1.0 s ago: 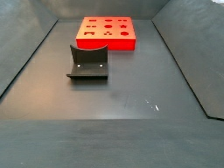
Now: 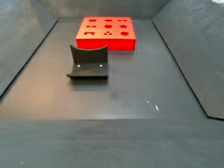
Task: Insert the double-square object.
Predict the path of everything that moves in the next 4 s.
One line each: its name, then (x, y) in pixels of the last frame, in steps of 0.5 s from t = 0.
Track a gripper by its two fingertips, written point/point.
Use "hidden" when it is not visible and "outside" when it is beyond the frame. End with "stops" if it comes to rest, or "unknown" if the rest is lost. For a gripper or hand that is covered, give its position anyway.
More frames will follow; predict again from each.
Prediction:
red two-pronged double-square peg: hidden hidden (91, 4) (90, 6) (88, 8) (88, 12) (91, 13) (90, 18) (89, 25)
robot gripper: outside outside outside outside (80, 2)/(93, 2) (81, 8)/(94, 8) (84, 9)/(96, 9) (84, 15)/(96, 15) (83, 22)/(95, 22)

